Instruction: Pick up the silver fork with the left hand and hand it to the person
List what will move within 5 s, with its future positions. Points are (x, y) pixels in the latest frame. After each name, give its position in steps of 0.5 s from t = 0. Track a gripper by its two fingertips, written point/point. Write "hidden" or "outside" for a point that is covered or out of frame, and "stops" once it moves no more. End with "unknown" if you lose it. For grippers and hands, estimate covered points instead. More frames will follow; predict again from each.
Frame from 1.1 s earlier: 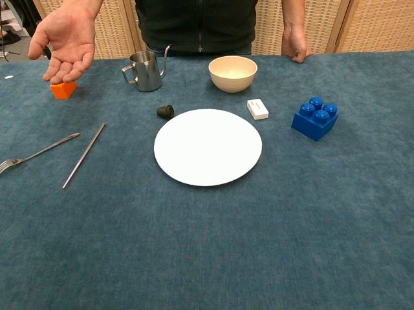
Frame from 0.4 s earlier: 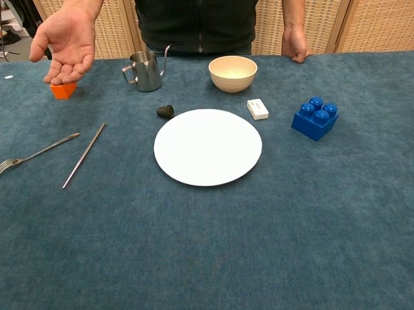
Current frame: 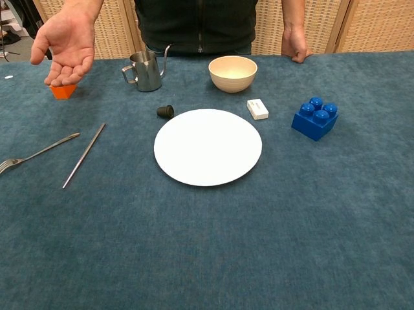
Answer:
silver fork: (37, 154) (37, 154) (37, 154) (37, 155) (36, 154) (30, 153) (21, 151) (9, 141) (4, 121) hidden (1, 13)
left gripper: outside (10, 150)/(10, 167) (16, 159)/(18, 174) (16, 160)/(19, 174) (13, 160)/(16, 171) (7, 155)/(10, 161) (5, 148)/(5, 152) outside outside outside outside

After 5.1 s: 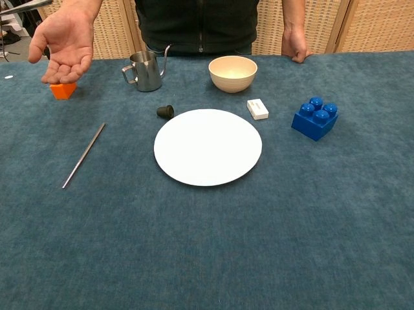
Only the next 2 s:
silver fork: (1, 13) (18, 28) (52, 58) (50, 66) (48, 68)
left gripper: outside (16, 38)/(7, 43) (20, 40)/(23, 48) outside outside

